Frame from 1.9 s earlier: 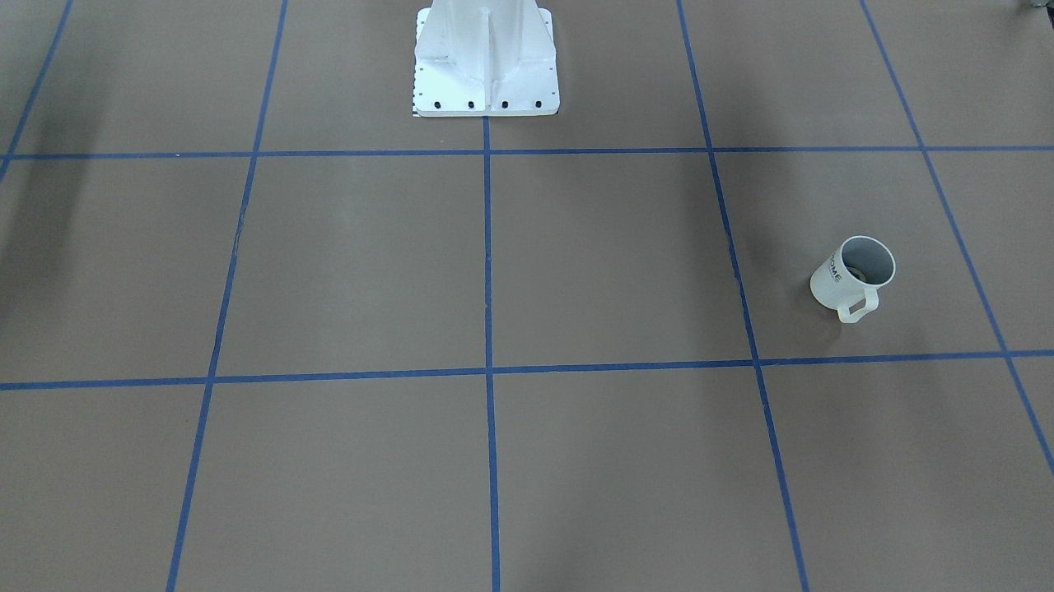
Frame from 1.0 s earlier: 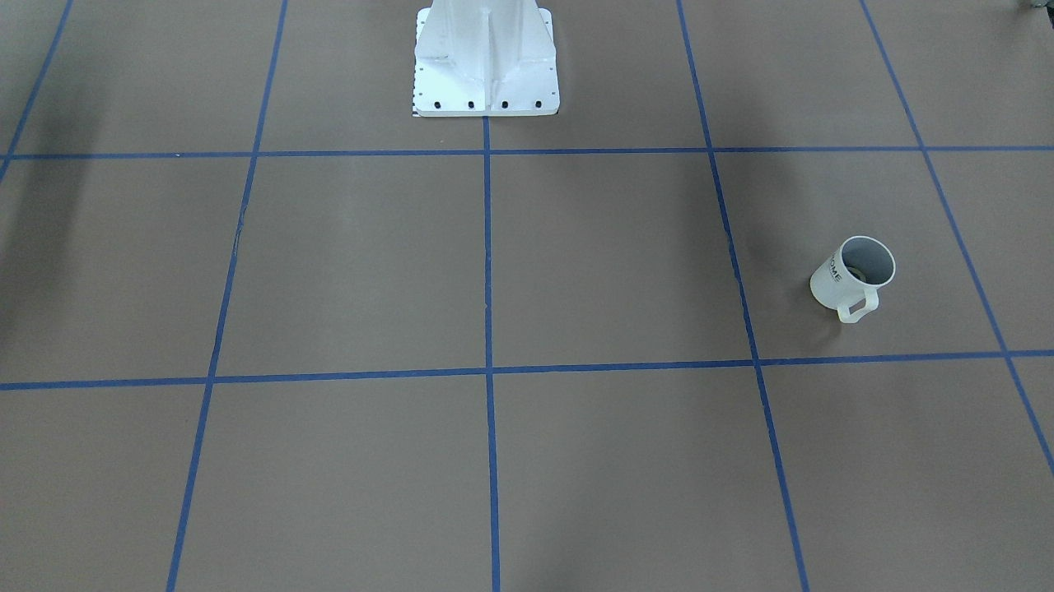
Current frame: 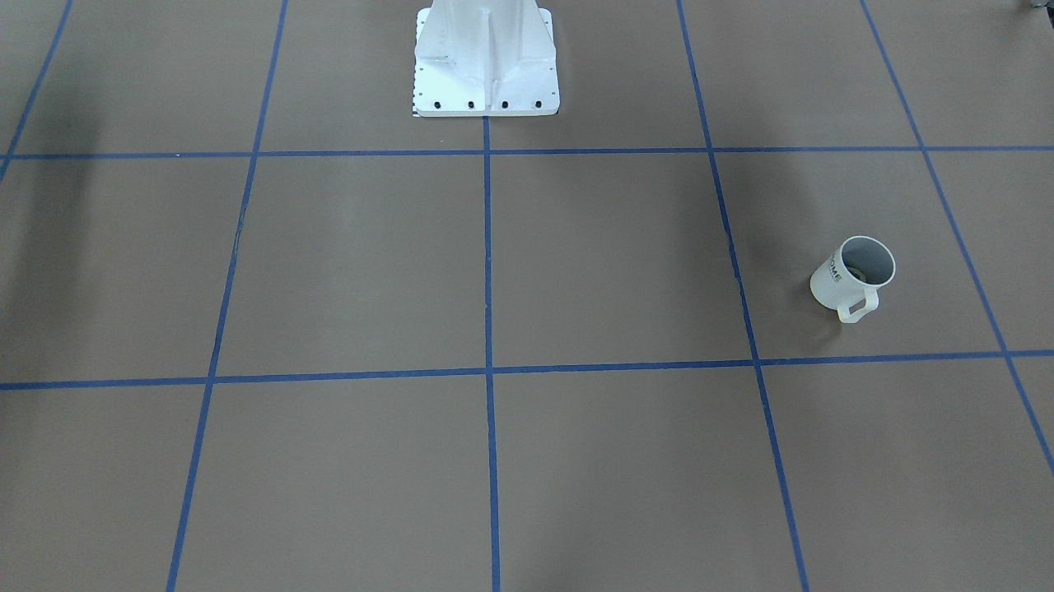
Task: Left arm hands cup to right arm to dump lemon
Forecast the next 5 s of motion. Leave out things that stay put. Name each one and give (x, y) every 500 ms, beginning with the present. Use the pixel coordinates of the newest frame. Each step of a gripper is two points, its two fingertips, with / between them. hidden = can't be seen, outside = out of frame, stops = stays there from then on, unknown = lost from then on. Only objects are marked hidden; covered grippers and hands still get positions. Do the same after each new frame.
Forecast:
white mug: (851, 276) (851, 276) (851, 276) (851, 277) (849, 278) (848, 280) (840, 279) (817, 269) (770, 260) (679, 252) (588, 244)
robot's left gripper: outside outside/(1010, 230) (986, 272)/(929, 270) (938, 276)/(884, 274) (906, 277)/(869, 274) (889, 277)/(873, 275) (879, 272)/(877, 272) (854, 256)/(852, 256) (813, 262)/(811, 262) (734, 259)/(732, 259) (630, 236)/(628, 236)
robot's right gripper: outside outside outside outside outside outside outside outside (57, 240)/outside (240, 272)/(180, 326) (388, 265)/(336, 310)

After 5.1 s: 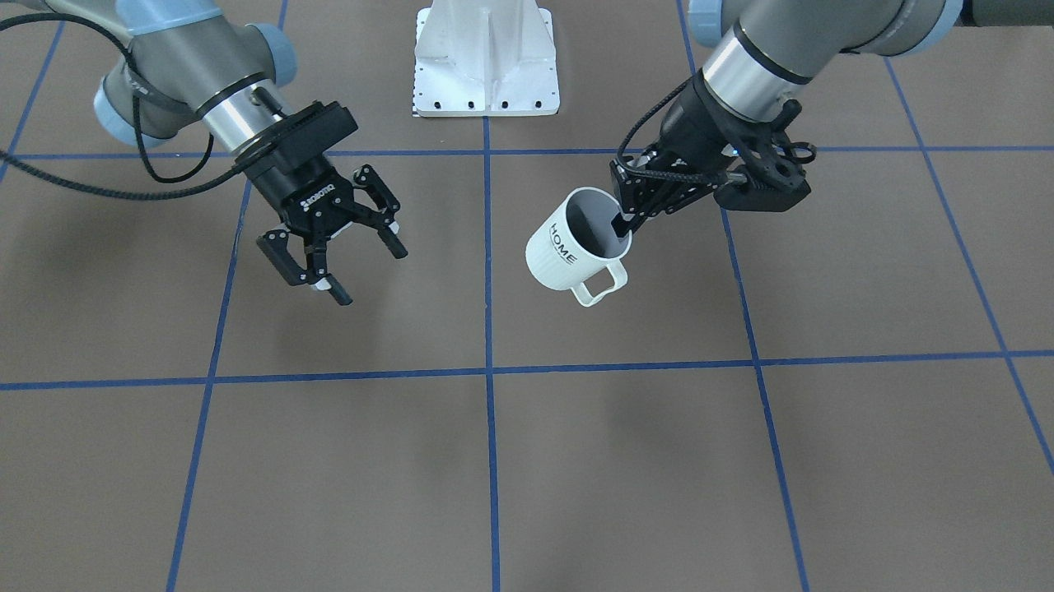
white mug: (578, 243) (556, 243) (534, 243) (523, 238) (513, 233) (509, 228) (504, 224) (499, 220) (494, 216) (489, 211) (488, 209)
robot's left gripper: (622, 233)/(619, 233) (590, 220)/(588, 220) (576, 229)/(573, 229) (564, 227)/(561, 227) (556, 219)/(553, 220) (551, 217)/(549, 217) (546, 214)/(544, 214) (541, 209)/(539, 209) (532, 198)/(530, 198) (522, 190)/(519, 190) (520, 188)/(518, 188)
robot's right gripper: (400, 261)/(348, 304) (450, 229)/(396, 265) (476, 207)/(424, 241) (503, 191)/(453, 226) (501, 203)/(452, 234) stops

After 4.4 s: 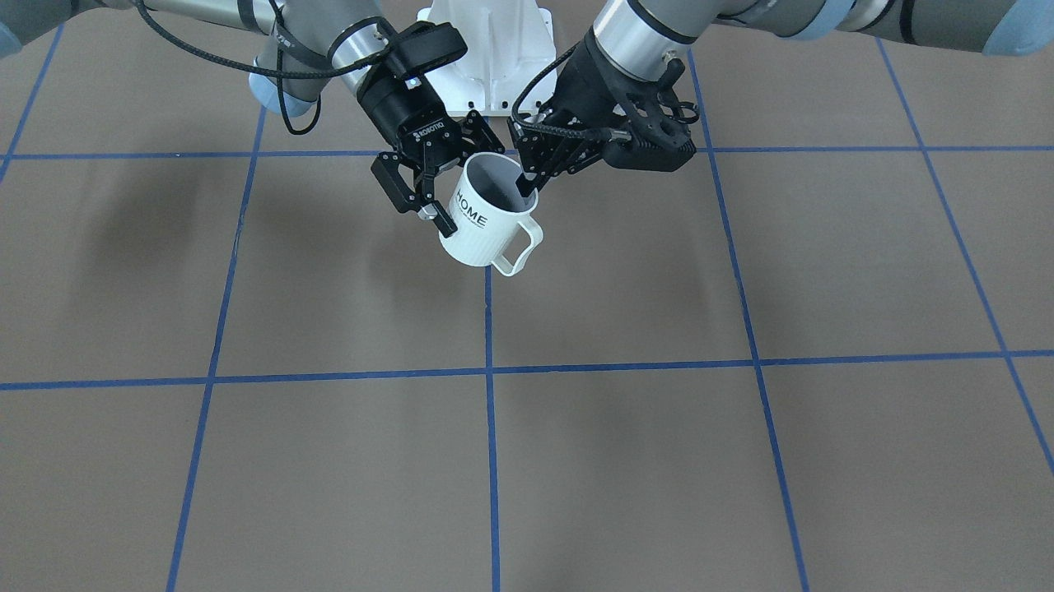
white mug: (489, 212) (488, 209) (487, 207) (486, 204) (484, 203) (481, 203) (479, 202) (431, 245) (379, 285) (295, 289) (159, 273)
yellow-green lemon: hidden hidden hidden hidden hidden hidden hidden hidden (378, 295) (306, 301) hidden
robot's left gripper: (524, 192)/(522, 191) (520, 188)/(517, 188) (521, 187)/(518, 186) (522, 183)/(519, 183) (519, 181)/(516, 180) (534, 175)/(505, 172) (597, 172)/(532, 160) (732, 207)/(671, 193) (851, 236)/(789, 219) (958, 241)/(891, 220) (1033, 246)/(964, 222)
robot's right gripper: (506, 203)/(456, 234) (508, 198)/(456, 231) (507, 198)/(453, 231) (506, 198)/(451, 231) (506, 200)/(452, 230) (505, 201)/(453, 230) (502, 202)/(450, 232) (482, 222)/(422, 255) (412, 285)/(343, 310) (343, 290)/(271, 313) (221, 276)/(150, 300)

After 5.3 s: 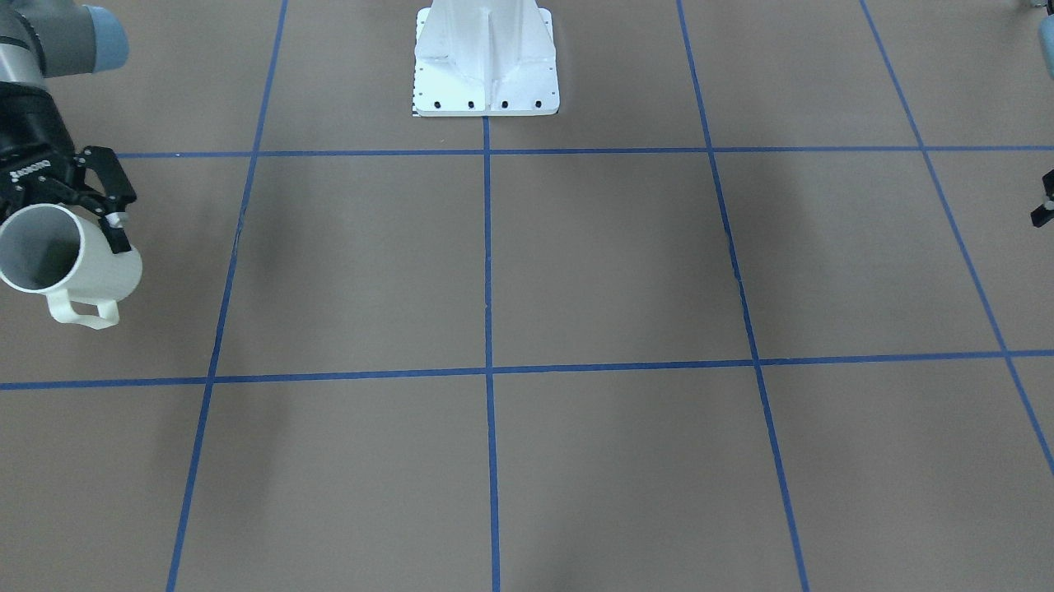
white mug: (69, 261) (6, 258) hidden hidden hidden hidden hidden hidden hidden hidden hidden
robot's left gripper: outside/(1038, 224) outside outside/(1052, 199) stops
robot's right gripper: (115, 256)/(46, 283) outside outside outside outside outside outside outside outside outside outside

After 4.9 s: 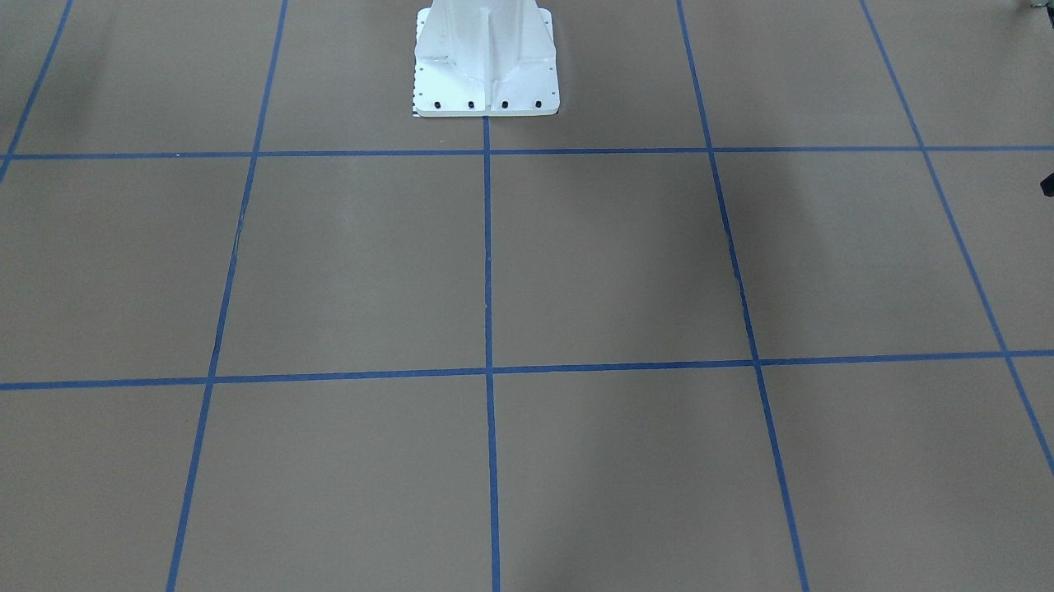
robot's right gripper: outside outside outside outside outside outside outside outside outside outside (38, 402)/outside

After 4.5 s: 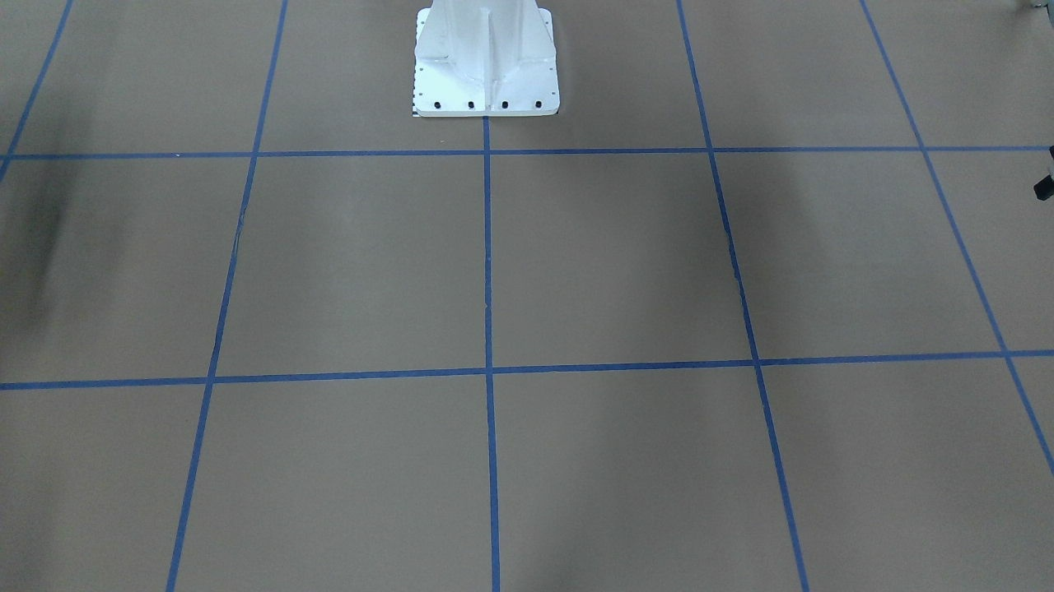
white mug: hidden hidden (153, 407) (289, 382) (391, 371) (451, 378) (484, 379) (492, 373) (500, 368) (504, 363) (505, 359)
robot's left gripper: outside/(1041, 198) outside/(1046, 206) (1033, 257)/(960, 226) (936, 258)/(870, 240) (779, 252)/(715, 249) (705, 274)/(637, 277) (648, 339)/(581, 348) (594, 345)/(552, 353) (570, 334)/(535, 339) (558, 331)/(533, 334) (552, 331)/(536, 333)
robot's right gripper: outside (42, 403)/outside (206, 401)/(121, 441) (352, 375)/(275, 407) (428, 369)/(353, 394) (482, 376)/(407, 400) (525, 376)/(453, 401) (532, 367)/(460, 391) (533, 365)/(461, 388) (537, 358)/(465, 382) (537, 355)/(466, 378)

